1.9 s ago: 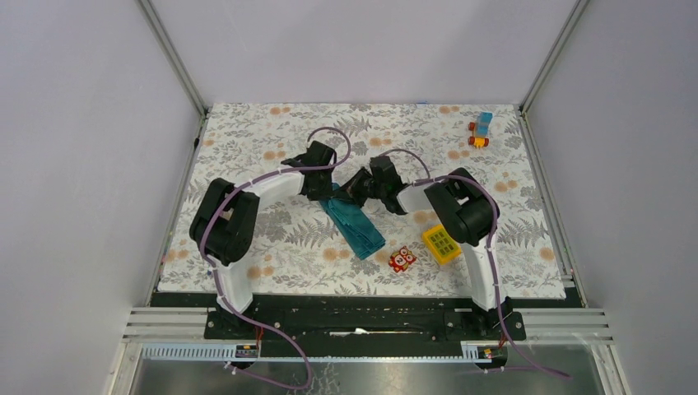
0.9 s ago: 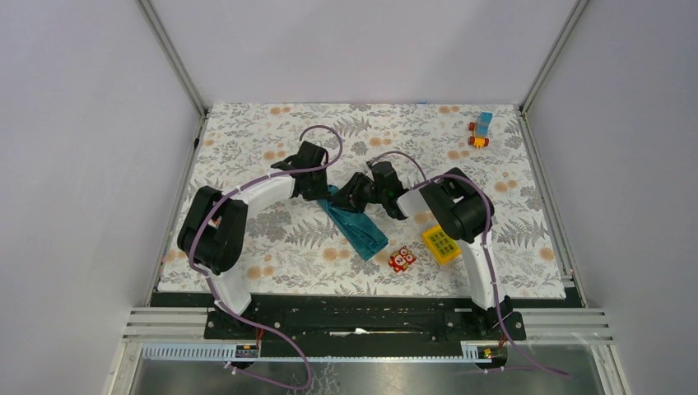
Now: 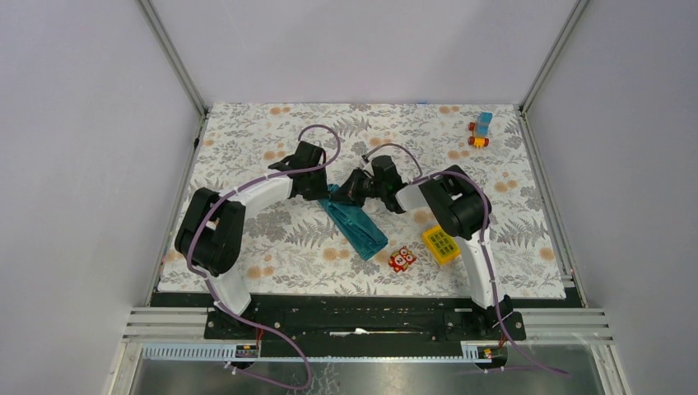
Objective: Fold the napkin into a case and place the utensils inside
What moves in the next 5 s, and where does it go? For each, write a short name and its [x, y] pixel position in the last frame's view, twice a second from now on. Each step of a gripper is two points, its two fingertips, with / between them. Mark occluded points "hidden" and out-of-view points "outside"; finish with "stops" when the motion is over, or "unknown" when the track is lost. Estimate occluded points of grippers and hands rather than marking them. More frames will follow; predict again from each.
robot's left gripper: [328, 196]/[328, 196] [325, 197]/[325, 197] [322, 199]/[322, 199] [317, 201]/[325, 199] [313, 230]/[322, 227] [323, 216]/[329, 214] [337, 219]/[340, 217] [338, 226]/[338, 226] stops
robot's right gripper: [328, 199]/[328, 199] [323, 201]/[325, 203] [325, 198]/[325, 198] [320, 203]/[321, 204] [345, 203]/[350, 204] [353, 234]/[359, 233] [345, 229]/[356, 223] [349, 238]/[362, 229] [348, 238]/[358, 231] [353, 232]/[353, 232] [343, 235]/[343, 235]

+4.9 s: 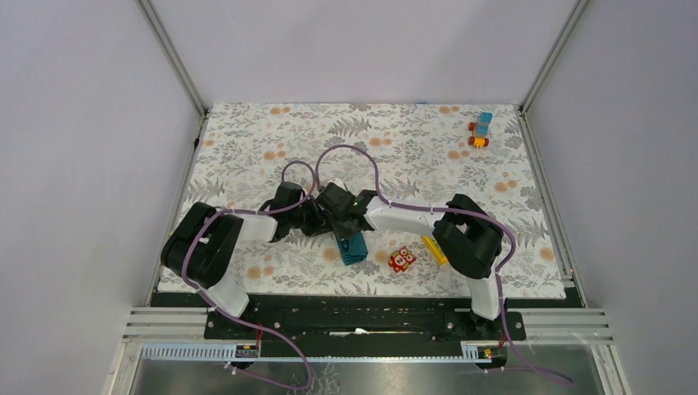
teal napkin: [344, 226] [343, 227] [342, 227] [341, 228] [341, 228] [341, 228] [339, 227] [338, 226] [338, 226] [336, 227] [321, 234]
robot's left gripper: [337, 227]/[337, 227] [328, 239]/[334, 235] [337, 246]/[338, 246] [340, 246]/[340, 246] [321, 228]/[322, 228] [340, 212]/[340, 212] [332, 211]/[332, 211] [331, 212]/[331, 212] [329, 212]/[329, 212] [316, 209]/[323, 203] [277, 207]/[285, 200]
robot's right gripper: [344, 234]/[344, 234] [344, 236]/[344, 236] [343, 238]/[343, 238] [340, 240]/[340, 240] [337, 240]/[340, 239] [335, 241]/[343, 239] [330, 243]/[343, 239] [322, 244]/[338, 234] [326, 242]/[335, 236] [336, 239]/[336, 239] [314, 241]/[314, 241]

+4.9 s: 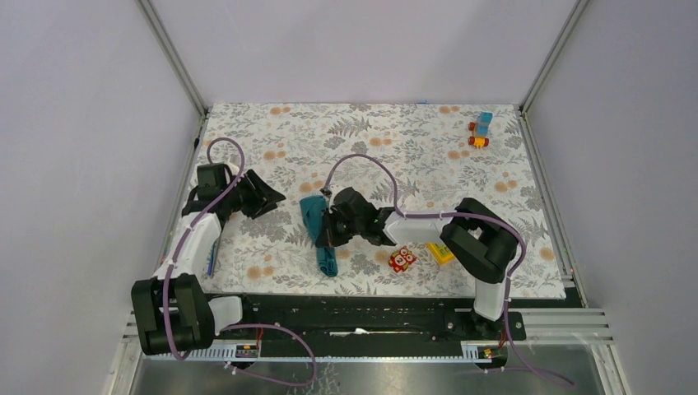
teal napkin: [320, 235] [334, 228] [350, 224] [348, 225] [347, 221] [346, 210] [356, 189] [359, 178] [352, 162] [347, 151] [346, 151]
robot's left gripper: [277, 205]/[285, 197] [285, 218]/[293, 210] [318, 204]/[325, 197] [332, 197]/[338, 192] [322, 186]/[332, 179] [310, 188]/[321, 181] [332, 201]/[342, 194] [348, 216]/[354, 212] [334, 178]/[340, 173] [303, 188]/[318, 179] [211, 232]/[232, 215]
robot's right gripper: [317, 243]/[317, 243] [341, 232]/[341, 232] [366, 212]/[379, 213] [364, 252]/[367, 251] [354, 249]/[363, 247] [355, 240]/[372, 241] [378, 179]/[396, 186] [373, 182]/[390, 189] [361, 148]/[374, 156] [368, 166]/[388, 173] [330, 239]/[348, 231]

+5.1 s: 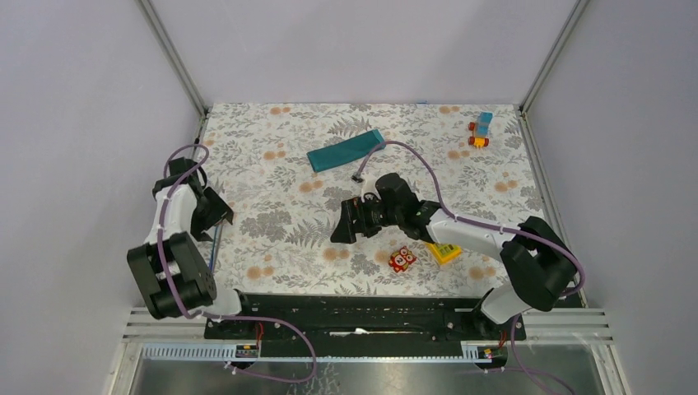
silver fork: [219, 240] [219, 240] [231, 235] [257, 224] hidden [345, 186] [345, 186] [346, 186] [353, 176] [364, 149] [368, 139]
robot's left gripper: [212, 239]/[229, 224] [214, 243]/[224, 237] [222, 238]/[227, 235] [254, 222]/[254, 222] [320, 190]/[320, 191] [345, 185]/[345, 186] [352, 181]/[352, 182] [353, 182]/[353, 182] [350, 180]/[358, 189] [328, 156]/[357, 175] [301, 169]/[317, 158]
robot's right gripper: [331, 238]/[349, 230] [332, 235]/[350, 226] [334, 233]/[351, 225] [347, 215]/[366, 213] [374, 184]/[393, 193] [397, 149]/[414, 163] [390, 168]/[405, 178] [382, 178]/[388, 183] [387, 179]/[387, 179] [397, 143]/[397, 143] [401, 126]/[401, 126]

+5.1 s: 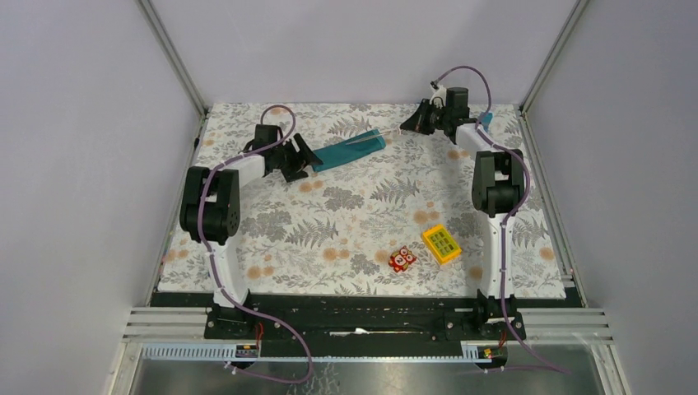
silver fork: [369, 139] [372, 139] [363, 144] [345, 148] [340, 149] [346, 151] [345, 148] [341, 145] stops
robot's left gripper: [307, 173]/[321, 162] [308, 166]/[316, 158] [310, 163]/[313, 159] [310, 163]/[313, 160] [310, 163]/[313, 160] [310, 163]/[313, 160] [310, 163]/[313, 160] [310, 163]/[314, 159] [310, 163]/[314, 159] [288, 181]/[303, 170] [212, 228]/[231, 204]
robot's right gripper: [402, 127]/[402, 127] [401, 128]/[401, 128] [390, 133]/[390, 133] [369, 136]/[369, 136] [360, 136]/[366, 138] [371, 135]/[377, 138] [376, 138]/[376, 138] [366, 133]/[366, 133] [362, 132]/[369, 136] [373, 120]/[391, 123] [340, 188]/[355, 188]

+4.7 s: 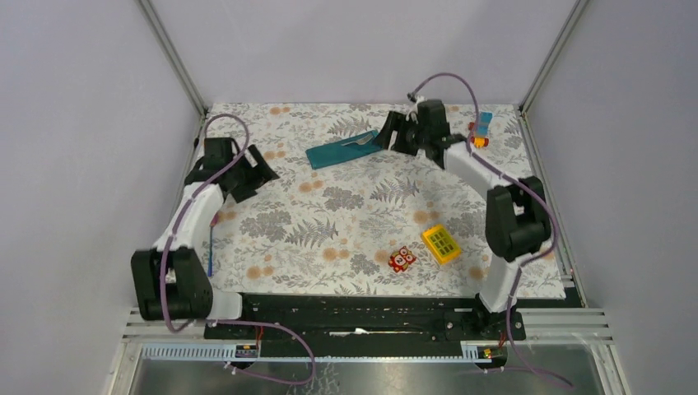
iridescent spoon: [211, 241] [211, 241] [208, 239] [207, 237] [219, 232] [244, 226] [293, 213] [320, 215] [325, 220] [324, 217] [350, 184]
robot's left gripper: [256, 192]/[276, 176] [208, 246]/[225, 221] [202, 247]/[224, 226] [192, 234]/[215, 213] [202, 237]/[212, 228] [239, 224]/[239, 224] [295, 204]/[295, 204] [325, 210]/[325, 210] [329, 215]/[329, 215] [328, 216]/[330, 217] [299, 183]/[310, 177]
robot's right gripper: [371, 144]/[389, 148] [343, 186]/[357, 184] [345, 182]/[360, 180] [345, 184]/[360, 184] [348, 181]/[361, 181] [395, 162]/[413, 170] [377, 169]/[390, 176] [347, 192]/[356, 192] [345, 197]/[351, 196] [345, 196]/[345, 196] [404, 146]/[404, 146]

